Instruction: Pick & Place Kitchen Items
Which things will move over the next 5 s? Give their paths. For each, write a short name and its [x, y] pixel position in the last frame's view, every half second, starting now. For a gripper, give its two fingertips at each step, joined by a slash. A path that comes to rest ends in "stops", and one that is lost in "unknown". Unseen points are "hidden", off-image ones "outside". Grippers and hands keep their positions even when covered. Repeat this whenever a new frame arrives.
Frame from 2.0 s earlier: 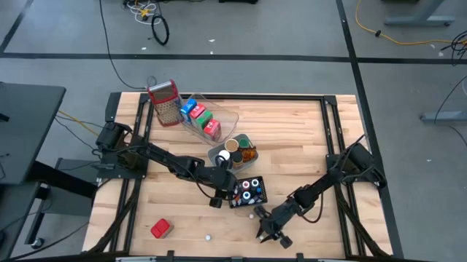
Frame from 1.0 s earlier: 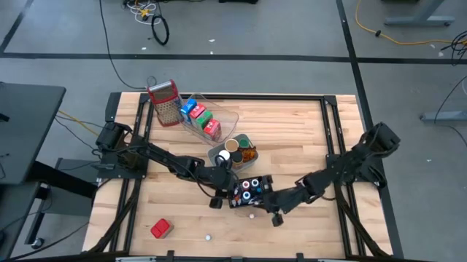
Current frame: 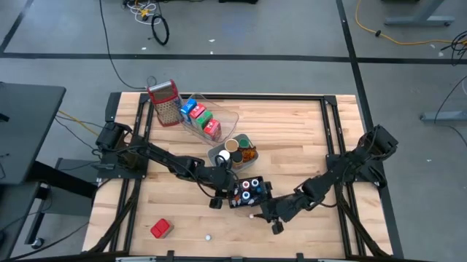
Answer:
small white-capped bottle: [251, 216] [251, 216] [251, 216] [251, 216] [251, 216] [252, 216] [255, 202] [257, 199] stops
robot's left gripper: [237, 188]/[235, 195] [237, 188]/[235, 195] [237, 188]/[235, 195] [237, 188]/[235, 195] [237, 188]/[235, 195] [237, 188]/[235, 195] [237, 188]/[235, 195] [236, 193]/[234, 200] [222, 227]/[219, 231] [213, 235]/[209, 242] [210, 231]/[205, 239]
robot's right gripper: [253, 215]/[251, 206] [257, 224]/[255, 215] [253, 222]/[250, 214] [252, 219]/[250, 211] [251, 221]/[248, 213] [250, 218]/[249, 215] [255, 206]/[254, 203] [255, 199]/[255, 194] stops

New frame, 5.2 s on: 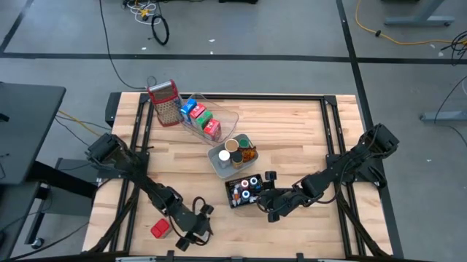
robot's left gripper: [212, 235]/[207, 243] [214, 238]/[209, 245] [225, 226]/[224, 228] [240, 196]/[240, 198] [238, 191]/[237, 197] [224, 185]/[223, 192] [204, 194]/[205, 202] [167, 220]/[172, 225] [153, 228]/[163, 236] [148, 231]/[158, 240] [147, 232]/[157, 241]
robot's right gripper: [254, 200]/[253, 191] [253, 201]/[252, 192] [253, 201]/[252, 192] [250, 203]/[249, 193] [244, 205]/[243, 195] [243, 206]/[241, 196] [241, 199]/[239, 190] [239, 196]/[236, 187] stops

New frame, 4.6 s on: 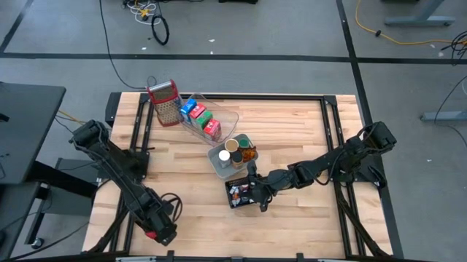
red-lidded spice tin: [156, 231] [156, 231] [155, 230] [156, 230] [159, 229] [163, 228] hidden [230, 164] [227, 164] stops
robot's left gripper: [148, 232]/[158, 241] [148, 229]/[158, 238] [146, 226]/[157, 234] [151, 223]/[161, 231] [154, 227]/[162, 237] [174, 217]/[180, 225] [211, 182]/[214, 192] [228, 158]/[228, 169] [223, 158]/[224, 168] [232, 157]/[232, 169] [231, 152]/[232, 165]
robot's right gripper: [237, 194]/[234, 186] [237, 194]/[234, 186] [237, 194]/[234, 186] [237, 194]/[234, 186] [237, 194]/[234, 186] [251, 178]/[250, 169] [256, 175]/[255, 166] [256, 178]/[255, 169] [256, 182]/[255, 172] [257, 183]/[256, 173] [251, 180]/[250, 170]

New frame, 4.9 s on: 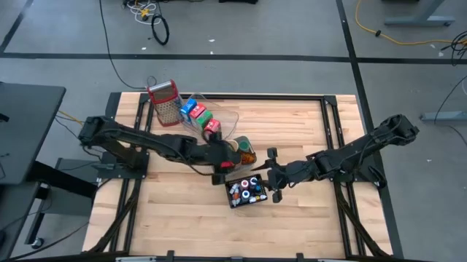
robot's left gripper: [234, 153]/[236, 166] [201, 135]/[205, 149] [180, 129]/[185, 141] [182, 138]/[185, 151] [178, 141]/[180, 153] stops
robot's right gripper: [253, 181]/[251, 171] [260, 172]/[260, 161] [289, 158]/[288, 147] [291, 170]/[288, 160] [301, 167]/[298, 157] [301, 168]/[299, 159] [300, 155]/[300, 146] [296, 163]/[295, 154] stops

